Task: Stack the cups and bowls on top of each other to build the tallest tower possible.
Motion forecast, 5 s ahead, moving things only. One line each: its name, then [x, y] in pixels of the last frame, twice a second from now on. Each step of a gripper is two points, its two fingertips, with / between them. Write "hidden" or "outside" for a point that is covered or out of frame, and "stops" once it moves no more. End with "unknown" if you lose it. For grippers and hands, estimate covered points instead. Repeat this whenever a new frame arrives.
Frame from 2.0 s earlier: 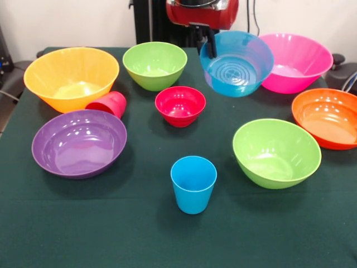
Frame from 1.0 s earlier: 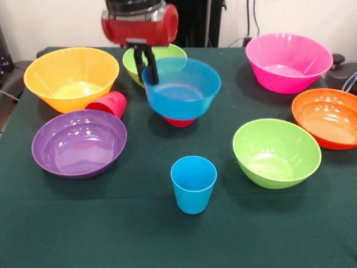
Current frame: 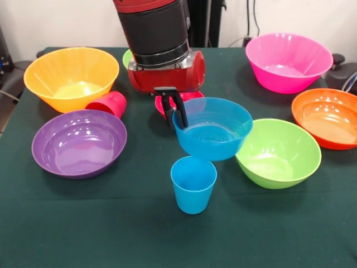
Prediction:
translucent blue bowl: [213, 128] [216, 128] [209, 130] [206, 136] [202, 142] [201, 143] [201, 147] [202, 152] [204, 154] stops
black two-finger gripper: [171, 127]/[185, 128] [174, 128]/[187, 128] [167, 130]/[181, 130] [164, 136]/[177, 137] [160, 143]/[173, 143] [158, 146]/[172, 145] [157, 149]/[171, 149] [157, 154]/[172, 154] [159, 155]/[173, 155] stops

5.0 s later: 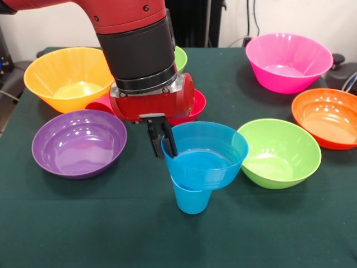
translucent blue bowl: [205, 155] [204, 157] [201, 159] [199, 160] [193, 160] [191, 161] [192, 159] [195, 154] [192, 152] stops
black two-finger gripper: [160, 158]/[174, 157] [160, 160]/[174, 159] [157, 162]/[171, 161] [155, 164]/[169, 162] [149, 164]/[163, 163] [147, 164]/[161, 163] [149, 162]/[163, 161] [154, 157]/[167, 156] [152, 155]/[165, 154] stops

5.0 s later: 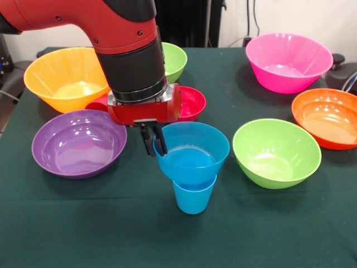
translucent blue bowl: [191, 153] [196, 155] [197, 155] [197, 156] [198, 157] [199, 157] [200, 158] [200, 162] [200, 163] [194, 164] [183, 165]
black two-finger gripper: [152, 156]/[165, 155] [156, 157]/[170, 156] [157, 158]/[170, 156] [157, 159]/[170, 158] [159, 161]/[172, 160] [160, 162]/[173, 161] [160, 163]/[173, 162] [160, 168]/[173, 166] [160, 169]/[172, 167] [154, 169]/[167, 167] [143, 168]/[157, 166]

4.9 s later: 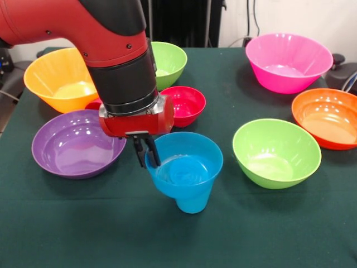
translucent blue bowl: [184, 165] [181, 166] [181, 166] [182, 165] [185, 164] [187, 163] [190, 161] stops
black two-finger gripper: [144, 168]/[157, 166] [141, 167]/[154, 166] [141, 167]/[155, 166] [143, 166]/[156, 165] [145, 166]/[159, 165] [148, 166]/[161, 165] [151, 166]/[164, 165] [153, 166]/[166, 165] [153, 166]/[166, 165] [144, 167]/[175, 164] [143, 167]/[177, 164]

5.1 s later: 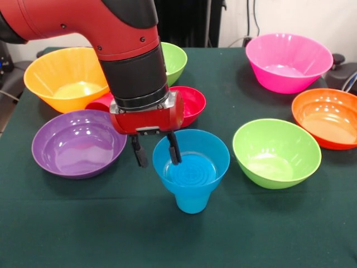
black two-finger gripper: [143, 167]/[177, 164] [144, 166]/[178, 162] [144, 150]/[179, 146] [130, 127]/[169, 122] [99, 98]/[138, 94] [69, 78]/[103, 76] [75, 68]/[105, 65] [111, 64]/[139, 58] [138, 63]/[164, 55] [157, 67]/[182, 56] [174, 78]/[195, 64]

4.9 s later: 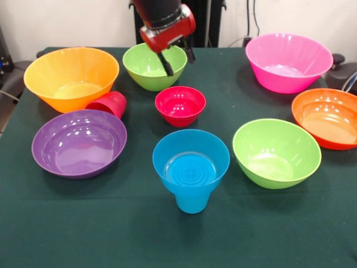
shallow purple bowl: [79, 144] [79, 144] [79, 144] [79, 144] [79, 144] [79, 144] [79, 144] [79, 144] [80, 144] [85, 140] [70, 143]
black two-finger gripper: [171, 75]/[192, 62] [186, 88]/[204, 73] [195, 96]/[210, 79] [188, 94]/[203, 77] [183, 92]/[198, 75] [176, 101]/[193, 83] [166, 114]/[182, 94] [148, 125]/[164, 104] [132, 128]/[149, 107] [132, 132]/[148, 111] [145, 139]/[160, 118]

